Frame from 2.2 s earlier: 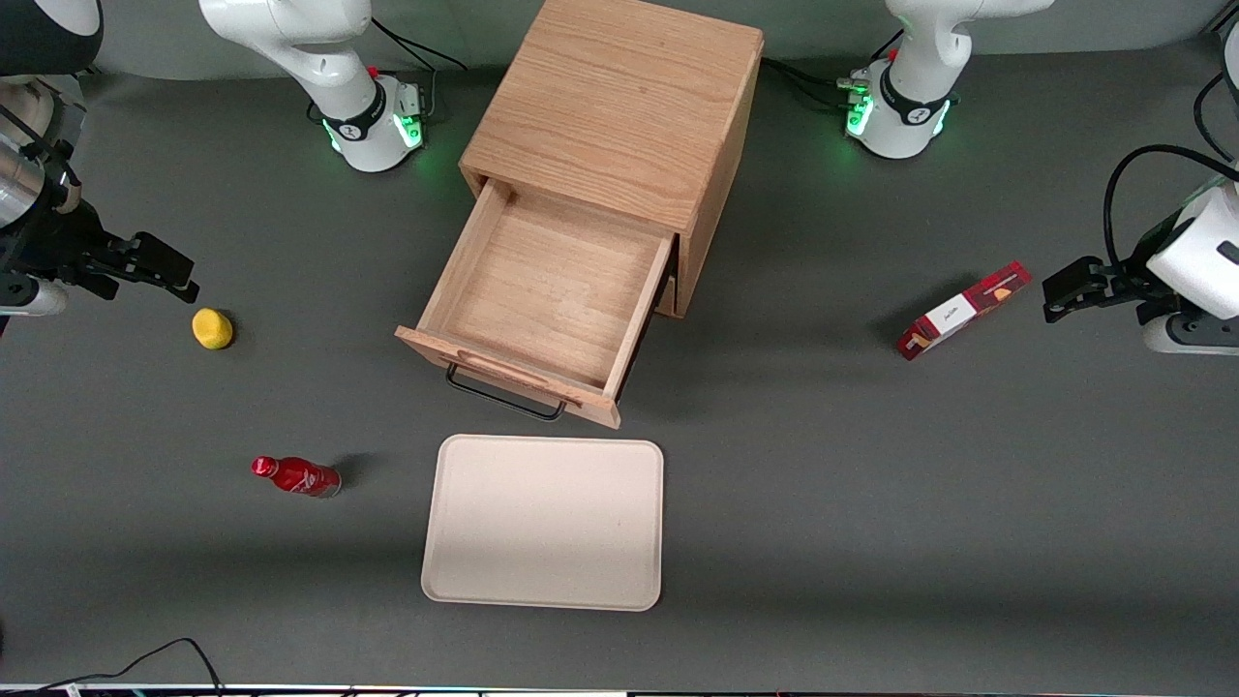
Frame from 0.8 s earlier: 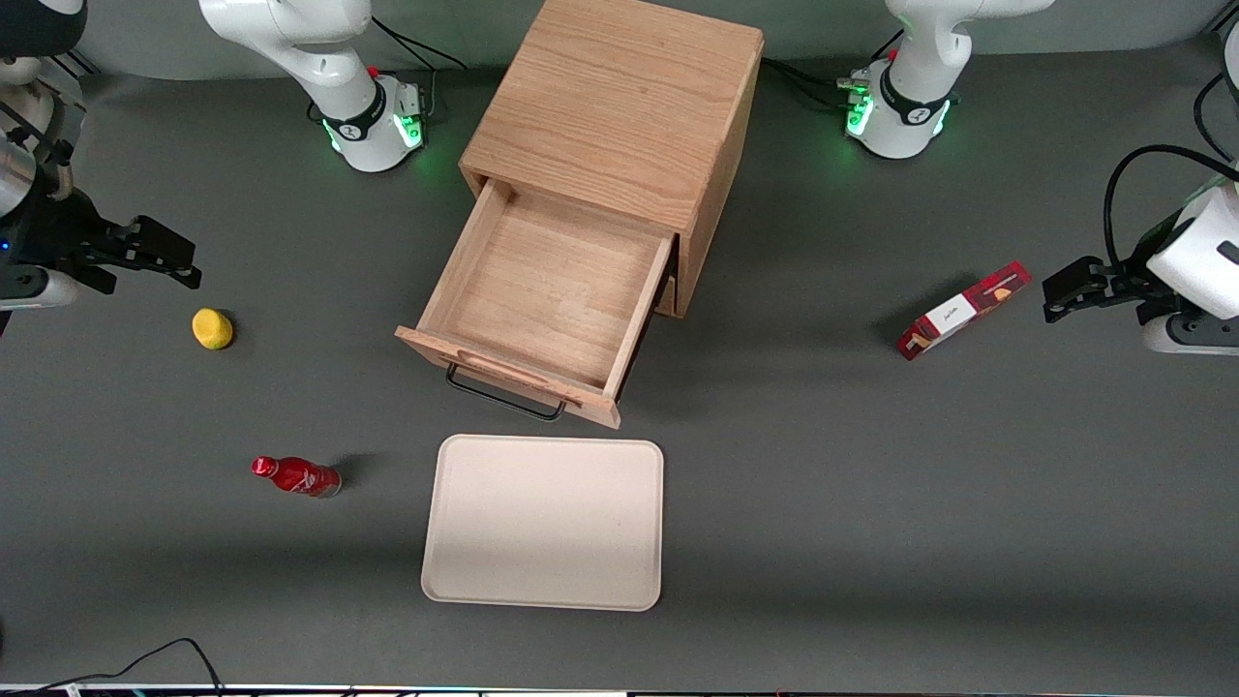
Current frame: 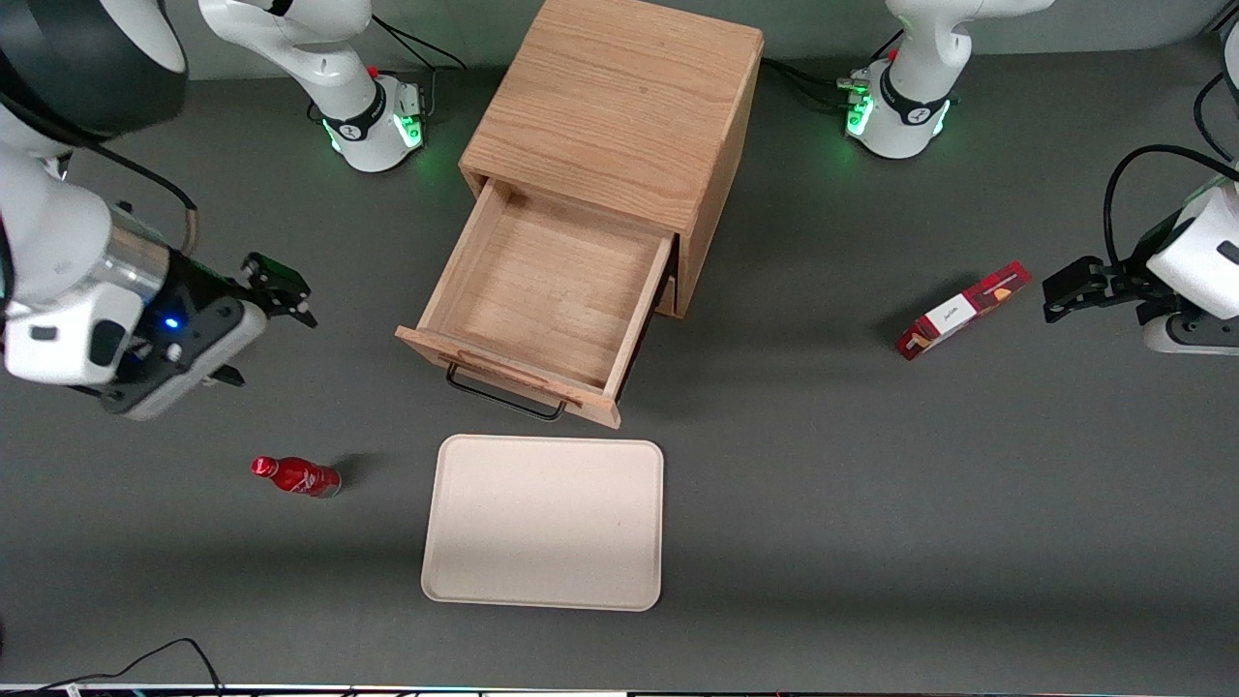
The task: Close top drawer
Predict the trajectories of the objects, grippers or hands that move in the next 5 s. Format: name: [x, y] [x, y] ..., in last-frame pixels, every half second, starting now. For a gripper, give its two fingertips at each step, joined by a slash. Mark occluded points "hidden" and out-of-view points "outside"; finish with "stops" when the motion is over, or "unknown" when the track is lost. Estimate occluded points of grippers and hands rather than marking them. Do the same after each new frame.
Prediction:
wooden top drawer: [544, 298] [544, 298] [544, 298] [544, 298] [544, 298] [544, 298] [544, 298] [544, 298] [550, 287] [557, 269] [567, 244]
gripper: [243, 375]/[309, 322] [336, 420]/[390, 359] [393, 443]/[425, 376] [421, 441]/[456, 379] [454, 452]/[483, 394] [463, 450]/[491, 393] [471, 445]/[497, 388] [476, 442]/[501, 387] [483, 437]/[507, 382] [504, 413]/[527, 359] [514, 381]/[536, 326]

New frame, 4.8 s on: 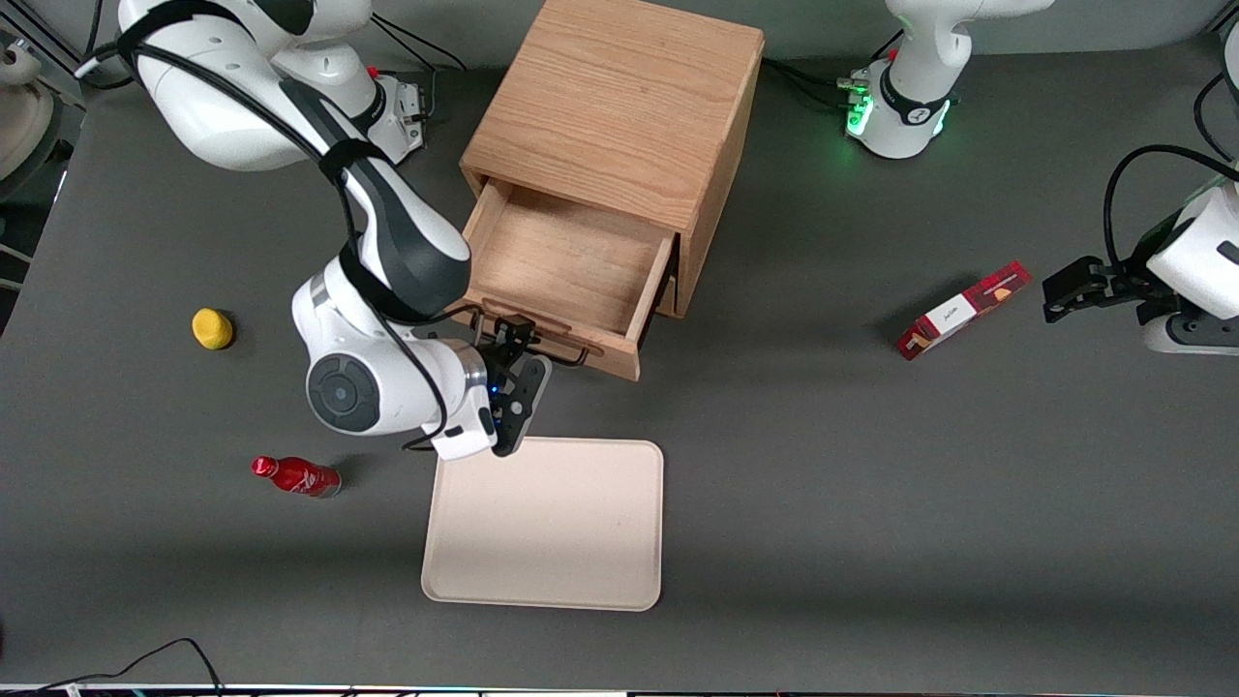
wooden top drawer: [563, 254] [573, 228] [580, 210] [586, 193] [592, 177] [601, 156] stops
gripper: [511, 395]/[534, 339] [515, 362]/[538, 307] [522, 339]/[544, 283] [534, 326]/[556, 270] [546, 311]/[569, 256] [553, 296]/[576, 242] [558, 289]/[583, 235] [557, 289]/[582, 236] [553, 289]/[580, 233] [455, 253]/[500, 194] [208, 172]/[279, 154]

